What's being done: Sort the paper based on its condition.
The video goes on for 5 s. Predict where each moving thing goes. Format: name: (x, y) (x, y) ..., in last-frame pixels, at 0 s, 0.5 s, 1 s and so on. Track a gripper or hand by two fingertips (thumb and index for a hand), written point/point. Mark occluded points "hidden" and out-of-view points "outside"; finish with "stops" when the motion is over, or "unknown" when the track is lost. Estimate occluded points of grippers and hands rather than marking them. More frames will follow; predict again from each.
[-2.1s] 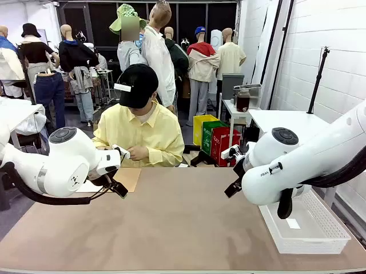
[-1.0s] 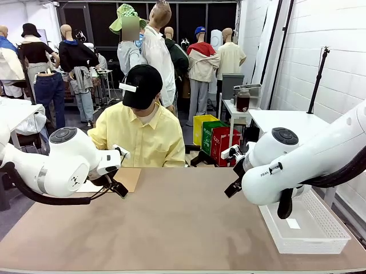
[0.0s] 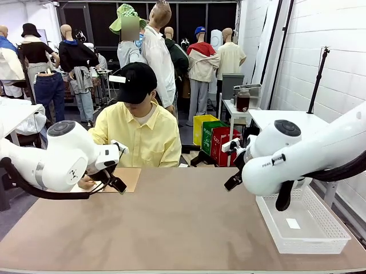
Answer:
robot's left gripper: (129, 192)/(113, 182) (128, 173)/(111, 165) (125, 158)/(107, 149) (125, 150)/(107, 141) stops
robot's right gripper: (243, 179)/(227, 188) (242, 162)/(227, 171) (243, 144)/(228, 154) (241, 135)/(227, 146) (235, 125)/(223, 135) (230, 124)/(219, 134) stops

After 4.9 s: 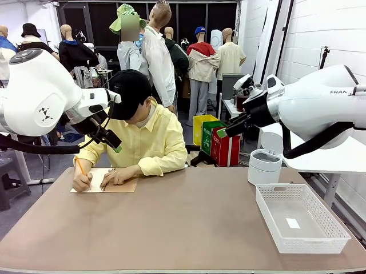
orange pencil: (83, 174) (83, 173) (81, 173) (79, 172) (78, 172) (77, 172) (75, 172) (73, 172) (72, 172) (72, 171) (94, 167)
hand on the left: (91, 180)/(90, 186) (91, 180)/(89, 186) (90, 180)/(88, 186) (87, 180)/(85, 186) (87, 180)/(85, 186) (85, 180)/(82, 186) (83, 180)/(80, 186) (80, 180)/(78, 186) (78, 180)/(75, 186) (74, 178)/(70, 183) (92, 168)/(89, 173)
hand on the right: (106, 174)/(100, 188) (106, 174)/(100, 188) (106, 174)/(100, 188) (106, 174)/(100, 188) (106, 174)/(100, 188) (106, 174)/(100, 188) (106, 174)/(100, 188) (106, 174)/(100, 188) (106, 174)/(100, 188) (106, 174)/(100, 188) (110, 167)/(108, 175)

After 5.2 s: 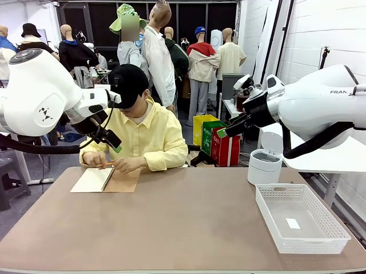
white sheet of paper: (92, 180) (92, 180) (92, 179) (93, 178) (96, 176) (105, 169) (114, 159) (123, 152) (130, 147) (126, 145) (130, 147)
orange pencil: (108, 164) (151, 181) stops
hand on the left: (105, 162)/(103, 168) (101, 186)/(97, 194) (103, 183)/(98, 189) (103, 182)/(96, 188) (105, 180)/(96, 186) (116, 170)/(111, 175) (130, 156)/(127, 162) (135, 145)/(135, 152) (130, 135)/(131, 140) (118, 139)/(119, 141) (110, 153)/(112, 154)
hand on the right: (112, 162)/(113, 166) (149, 180)/(154, 180) (130, 175)/(132, 180) (115, 173)/(112, 182) (113, 178)/(106, 187) (113, 179)/(106, 187) (113, 179)/(106, 187) (113, 179)/(106, 187) (128, 163)/(119, 173) (146, 145)/(137, 155) (147, 152)/(140, 159)

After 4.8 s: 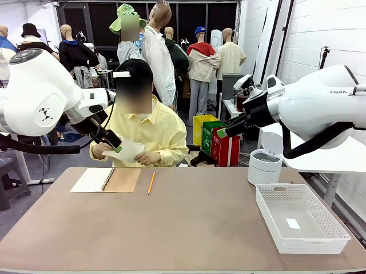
white sheet of paper: (124, 150) (141, 143) (147, 145) (142, 147) (156, 147) (168, 156) (174, 160) (181, 162) (186, 164) (189, 163) (189, 163)
hand on the left: (112, 148)/(115, 147) (108, 159)/(106, 165) (107, 159)/(106, 165) (108, 160)/(107, 165) (110, 161)/(108, 166) (111, 161)/(109, 167) (112, 161)/(109, 168) stops
hand on the right: (141, 152)/(135, 159) (154, 152)/(149, 158) (157, 152)/(151, 156) (156, 150)/(150, 155) (167, 147)/(163, 151) (174, 153)/(172, 161) (179, 158)/(175, 166) (182, 160)/(178, 167) (184, 162)/(181, 169) stops
robot's right gripper: (230, 123)/(219, 134) (230, 123)/(219, 134) (230, 123)/(219, 134) (230, 123)/(219, 134) (230, 123)/(219, 134) (230, 123)/(219, 134) (230, 123)/(219, 134) (233, 131)/(220, 138) (232, 152)/(218, 151) (231, 161)/(215, 158) (229, 163)/(214, 157)

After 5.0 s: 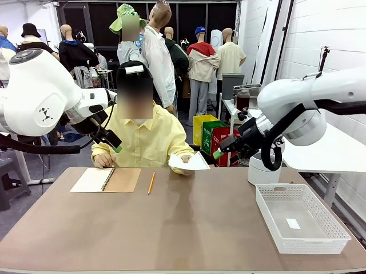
white sheet of paper: (189, 163) (190, 163) (190, 163) (191, 163) (192, 163) (192, 163) (196, 166) (220, 170) (246, 178) (266, 188) (281, 195)
orange pencil: (151, 183) (151, 183) (151, 183) (151, 183) (151, 183) (151, 183) (151, 183) (151, 183) (143, 180) (104, 166) (85, 170)
hand on the left: (114, 161)/(110, 166) (114, 161)/(110, 166) (114, 161)/(110, 166) (114, 161)/(110, 166) (114, 161)/(110, 166) (114, 161)/(110, 166) (114, 161)/(110, 167) (115, 161)/(110, 167) (113, 162)/(109, 166) (98, 163)/(100, 168) (97, 178)/(95, 183)
hand on the right: (186, 162)/(182, 168) (186, 162)/(183, 168) (187, 162)/(183, 168) (187, 162)/(184, 168) (187, 162)/(184, 168) (188, 162)/(184, 169) (187, 161)/(185, 169) (177, 158)/(183, 168) (143, 179)/(147, 181) (118, 173)/(116, 181) (106, 174)/(100, 186)
robot's right gripper: (229, 163)/(214, 157) (220, 172)/(209, 157) (214, 179)/(203, 161) (210, 173)/(200, 154) (203, 172)/(197, 161) (202, 167)/(202, 165) (202, 166)/(202, 166) (228, 161)/(227, 161) (253, 169)/(252, 169) (272, 183)/(272, 183) (291, 192)/(291, 192)

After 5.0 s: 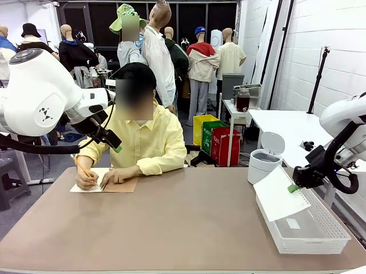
white sheet of paper: (281, 195) (288, 205) (292, 214) (293, 219) (290, 223) stops
robot's right gripper: (291, 192)/(291, 192) (299, 203)/(299, 203) (303, 213)/(303, 213) (312, 217)/(304, 214) (326, 213)/(304, 208) (328, 199)/(303, 193) (328, 200)/(303, 193) (324, 189)/(300, 183) (304, 156)/(283, 156) (283, 141)/(267, 147) (272, 144)/(258, 151)

